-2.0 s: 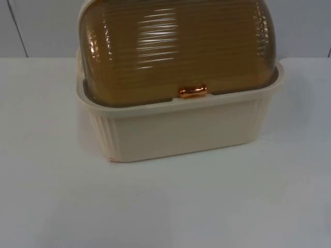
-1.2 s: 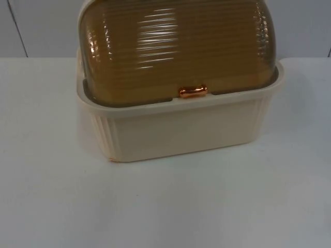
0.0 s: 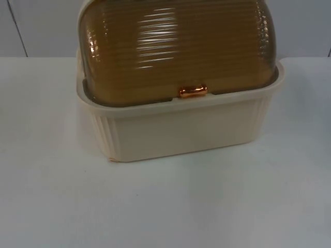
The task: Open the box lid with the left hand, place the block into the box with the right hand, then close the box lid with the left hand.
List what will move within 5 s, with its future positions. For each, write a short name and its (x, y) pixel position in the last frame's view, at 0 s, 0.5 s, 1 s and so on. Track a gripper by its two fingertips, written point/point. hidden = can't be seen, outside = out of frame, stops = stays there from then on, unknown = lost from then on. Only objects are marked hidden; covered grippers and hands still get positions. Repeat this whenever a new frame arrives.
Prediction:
left gripper: outside outside outside (239, 33)/(225, 0) (255, 67)/(239, 0) (250, 121)/(232, 22) (232, 141)/(214, 45) (221, 133)/(205, 67) (208, 110)/(203, 90) (198, 100)/(197, 94) (191, 94)/(190, 87)

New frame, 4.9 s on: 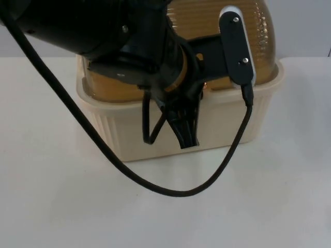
amber translucent ribbed lid: (178, 45) (177, 42) (177, 27) (164, 8) (167, 11) (172, 16) stops
cream plastic box: (179, 94) (179, 94) (179, 93) (170, 84) (173, 90) (176, 97) stops
left gripper: (192, 95)/(191, 89) (187, 88)/(186, 82) (185, 64)/(184, 58) (165, 21)/(164, 15) (152, 11)/(151, 5) (146, 11)/(144, 5) outside outside outside outside outside

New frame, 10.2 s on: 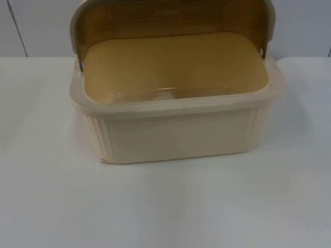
red block: hidden hidden (188, 45) (185, 67) (187, 63) (187, 69) hidden hidden hidden hidden hidden
right gripper: outside outside (184, 52)/(190, 39) (180, 74)/(187, 60) (181, 71)/(188, 57) (182, 72)/(189, 57) (186, 63)/(193, 44) (189, 53)/(197, 31) outside outside outside

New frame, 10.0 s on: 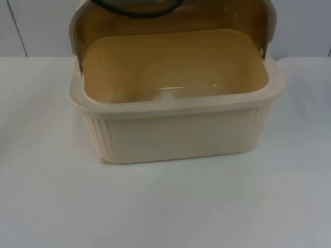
amber translucent ribbed lid: (172, 13) (174, 17) (175, 38) (175, 51) stops
left gripper: outside (189, 15)/(175, 0) (202, 52)/(189, 10) outside outside outside outside outside outside outside outside

